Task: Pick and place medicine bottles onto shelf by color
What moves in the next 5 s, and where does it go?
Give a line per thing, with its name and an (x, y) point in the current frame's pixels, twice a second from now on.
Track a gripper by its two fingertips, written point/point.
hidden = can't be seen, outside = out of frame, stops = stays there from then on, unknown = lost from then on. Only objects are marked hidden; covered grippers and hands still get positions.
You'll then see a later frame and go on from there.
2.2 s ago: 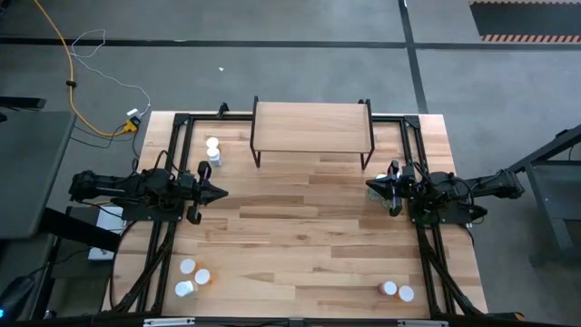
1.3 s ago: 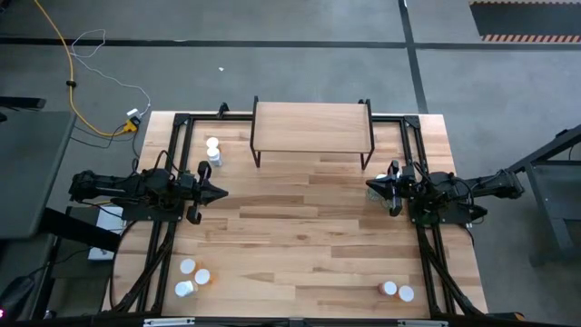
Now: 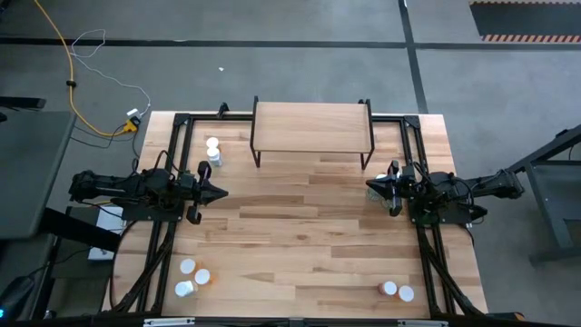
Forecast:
white-capped bottle with green label: (377, 189) (377, 189) (377, 189) (377, 189) (377, 189) (377, 189) (378, 189) (379, 189) (377, 187) (359, 189) (343, 167)
robot's right gripper: (365, 183)/(365, 183) (365, 182)/(365, 182) (371, 171)/(371, 169) (382, 177)/(393, 168) (379, 182)/(393, 174) (377, 186)/(391, 178) (375, 186)/(389, 178) (377, 187)/(389, 179) (379, 187)/(389, 181) (363, 184)/(372, 177) (349, 176)/(356, 167)

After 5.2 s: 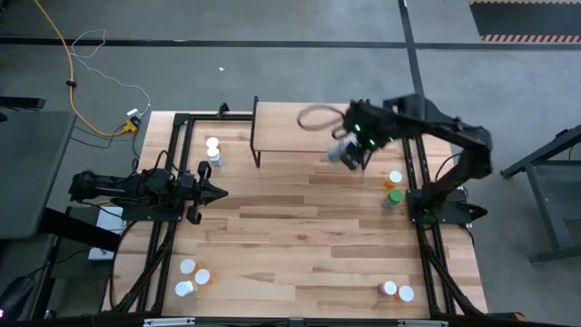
white-capped bottle with green label: (340, 151) (330, 115) (345, 108) (356, 110) (358, 112) stops
robot's right gripper: (346, 150)/(355, 141) (335, 114)/(347, 109) (347, 102)/(360, 100) (358, 110)/(370, 108) stops

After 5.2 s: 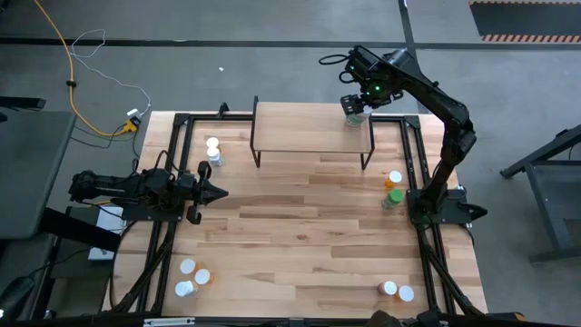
robot's right gripper: (357, 111)/(371, 107) (355, 112)/(372, 107) (356, 113)/(372, 107) (364, 137)/(376, 124) (358, 194)/(353, 176) (357, 201)/(351, 183) (354, 197)/(350, 179) (350, 193)/(350, 176) (356, 197)/(361, 185) (384, 200)/(399, 191) (387, 199)/(403, 190)

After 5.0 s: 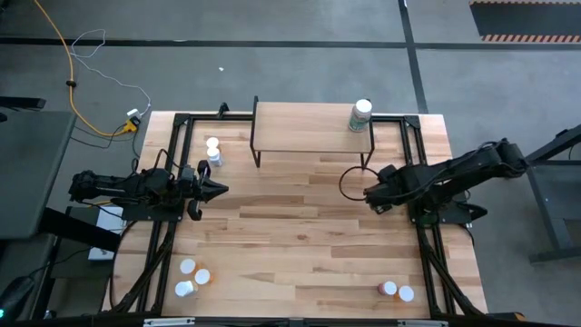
green-capped clear bottle: hidden (392, 199) (392, 199) (392, 199) (392, 199) (392, 199) (391, 200) (382, 204) (354, 182) (325, 144) (329, 115)
robot's right gripper: (387, 199)/(403, 190) (388, 197)/(404, 188) (388, 198)/(404, 189) (386, 199)/(401, 191) (386, 197)/(402, 191) (389, 198)/(406, 192) (386, 201)/(400, 195) (385, 207)/(394, 202) (350, 190)/(357, 183) (321, 141)/(330, 134) (331, 116)/(342, 113)

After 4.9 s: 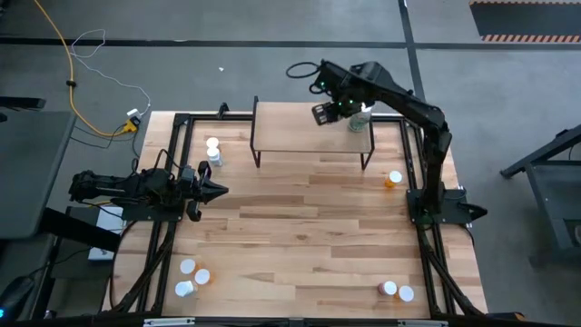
green-capped clear bottle: (329, 114) (332, 117) (332, 117) (336, 118) stops
robot's right gripper: (330, 118)/(341, 115) (330, 118)/(341, 116) (329, 117)/(341, 117) (335, 122)/(346, 121) (338, 118)/(349, 116) (336, 120)/(347, 117) (336, 120)/(347, 117) (336, 120)/(347, 117) (335, 120)/(348, 116) (331, 125)/(345, 121) (342, 141)/(353, 130)

